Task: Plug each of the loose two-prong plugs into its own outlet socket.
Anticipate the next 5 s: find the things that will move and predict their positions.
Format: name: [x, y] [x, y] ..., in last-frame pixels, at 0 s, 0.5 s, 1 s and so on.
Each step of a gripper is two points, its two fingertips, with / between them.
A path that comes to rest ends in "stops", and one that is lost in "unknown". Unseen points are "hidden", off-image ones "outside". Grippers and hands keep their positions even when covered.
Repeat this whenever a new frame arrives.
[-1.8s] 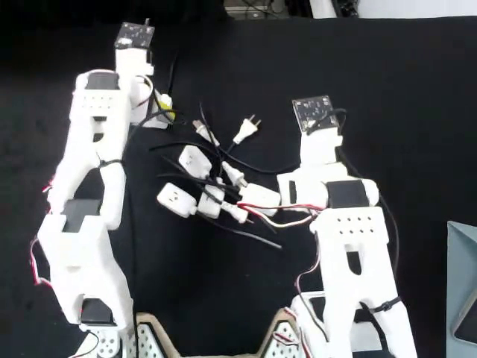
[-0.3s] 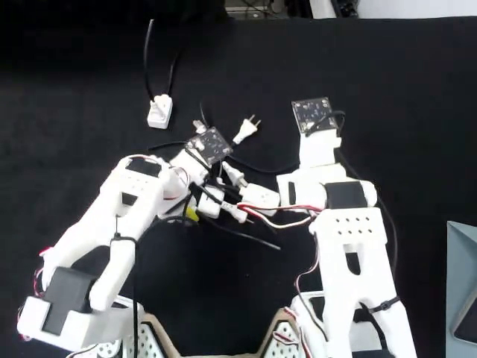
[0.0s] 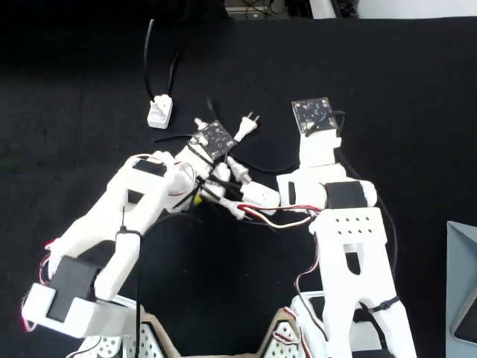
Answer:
white outlet socket with black cord: hidden [168, 207] [157, 220] [156, 230] [153, 230] [150, 220] [149, 217] [148, 215] [151, 211] [156, 209] [160, 213]
left gripper: [198, 203]/[181, 188] [181, 211]/[166, 198] [179, 217]/[163, 204] [189, 216]/[167, 199] [178, 223]/[156, 207] [154, 227]/[140, 209] [151, 225]/[138, 208] [153, 223]/[141, 207] [157, 219]/[143, 204] [157, 217]/[142, 203] [151, 218]/[133, 205]
right gripper: [300, 181]/[317, 177] [300, 181]/[317, 177] [300, 181]/[317, 177] [300, 181]/[317, 177] [300, 181]/[317, 177] [300, 181]/[317, 177] [300, 181]/[317, 177] [300, 181]/[317, 177] [300, 181]/[317, 177] [295, 182]/[313, 178] [284, 187]/[302, 180]

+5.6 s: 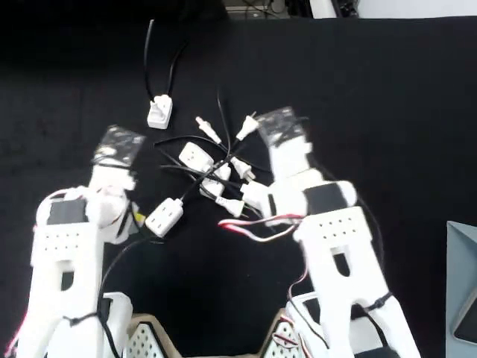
white two-prong plug with black cord: [231, 207] hidden hidden hidden hidden hidden hidden hidden hidden hidden [248, 237]
left gripper: [144, 219]/[121, 207] [137, 219]/[111, 210] [130, 220]/[101, 214] [124, 220]/[93, 216] stops
right gripper: [270, 192]/[289, 183] [254, 200]/[270, 189] [237, 208]/[250, 195] [225, 213]/[235, 199] [227, 206]/[238, 194] [233, 203]/[245, 192] [245, 204]/[257, 194] [257, 206]/[269, 197] [259, 211]/[273, 202] [249, 220]/[263, 212] [239, 228]/[255, 220]

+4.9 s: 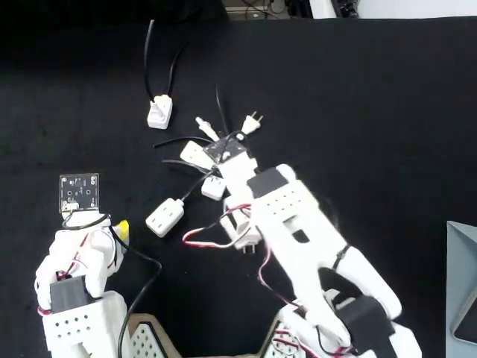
white two-prong plug with black cord: [248, 237] [248, 237] [248, 237] [249, 237] [251, 236] [256, 234] [261, 232] hidden hidden hidden hidden
left gripper: [125, 221]/[93, 217] [125, 221]/[93, 217] [125, 221]/[93, 217] [125, 221]/[93, 217] [125, 221]/[93, 217] [125, 221]/[93, 217] [125, 221]/[93, 217] [135, 198]/[97, 197] [139, 167]/[101, 174] [170, 176]/[132, 172] [156, 180]/[118, 179]
right gripper: [240, 228]/[255, 220] [235, 229]/[254, 222] [230, 229]/[253, 223] [236, 229]/[254, 223] [241, 228]/[256, 223] [247, 226]/[261, 221] [252, 223]/[266, 218] [243, 200]/[255, 192] [198, 189]/[209, 179] [192, 191]/[203, 182] [184, 198]/[195, 188]

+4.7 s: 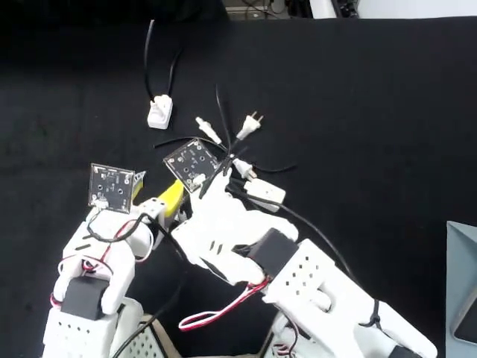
white two-prong plug with black cord: hidden hidden [171, 202] hidden hidden hidden hidden hidden hidden hidden [160, 224]
left gripper: [183, 179]/[145, 172] [138, 181]/[100, 183] [93, 183]/[54, 195] [96, 189]/[58, 199] [96, 189]/[58, 199] [97, 190]/[59, 200] [98, 191]/[59, 200] [98, 191]/[60, 201] [98, 192]/[60, 201] [110, 195]/[73, 200] [130, 198]/[93, 198]
right gripper: [190, 192]/[201, 183] [180, 202]/[191, 191] [169, 211]/[180, 200] [162, 220]/[172, 208] [157, 226]/[168, 214] [157, 227]/[167, 215] [156, 229]/[166, 217] [156, 231]/[167, 217] [156, 233]/[169, 217] [170, 229]/[186, 208] [194, 222]/[213, 194]

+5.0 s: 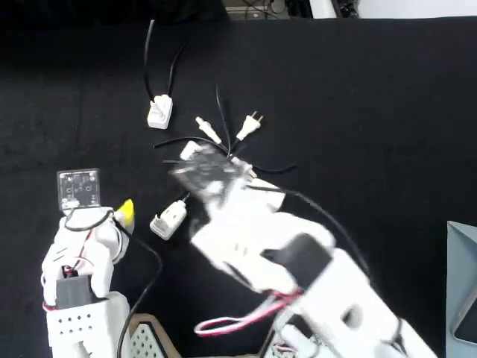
white outlet socket with black cord: [168, 220] [168, 220] [168, 220] [165, 210] [162, 178] [167, 129] hidden hidden hidden [190, 94] [190, 94]
white two-prong plug with black cord: [160, 224] [160, 224] [160, 224] hidden hidden hidden hidden hidden hidden [188, 89] [188, 89]
left gripper: [130, 198]/[93, 198] [167, 228]/[133, 208] [181, 236]/[149, 211] [174, 223]/[154, 205] [169, 196]/[152, 181] [175, 147]/[157, 135] [189, 126]/[168, 115] [205, 114]/[179, 104] [221, 102]/[191, 92] [239, 132]/[212, 121] [246, 147]/[224, 137]
right gripper: [194, 222]/[213, 194] [248, 193]/[280, 182] [256, 187]/[287, 179] [255, 187]/[286, 178] [255, 187]/[286, 178] [255, 187]/[286, 178] [255, 187]/[286, 178] [255, 187]/[286, 178] [255, 187]/[286, 178] [289, 181]/[321, 176] [297, 179]/[330, 175]

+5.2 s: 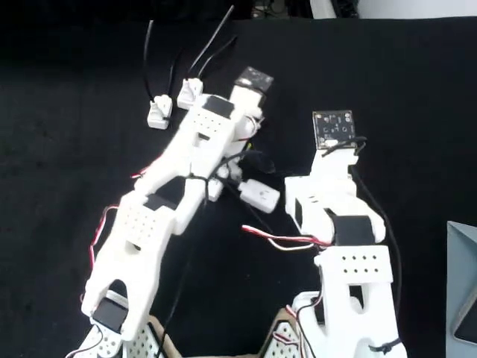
white outlet socket with black cord: [214, 183] [191, 204] hidden [180, 230] stops
white outlet socket with black cord: [259, 195] [239, 233] [231, 253] [225, 262] stops
white two-prong plug with black cord: [235, 172] hidden [211, 227] [210, 227] [210, 227] [210, 227] [210, 227] [210, 227] [210, 227] [213, 227] [217, 227]
white two-prong plug with black cord: hidden [212, 129] [214, 130] [214, 130] [214, 130] [214, 130] [214, 130] [214, 130] [213, 131] [218, 133] [225, 134]
left gripper: [248, 149]/[230, 139] [239, 183]/[223, 170] [234, 202]/[217, 187] [230, 193]/[206, 178] [202, 177]/[167, 160] [173, 183]/[136, 170] [150, 199]/[113, 192] [147, 203]/[110, 196] stops
right gripper: [297, 179]/[330, 175] [326, 169]/[360, 167] [326, 169]/[360, 167] [326, 169]/[360, 167] [318, 171]/[351, 166] [291, 164]/[318, 154] [258, 153]/[276, 137] [248, 154]/[262, 136] [244, 149]/[255, 135] [255, 147]/[266, 134] [269, 145]/[280, 133]

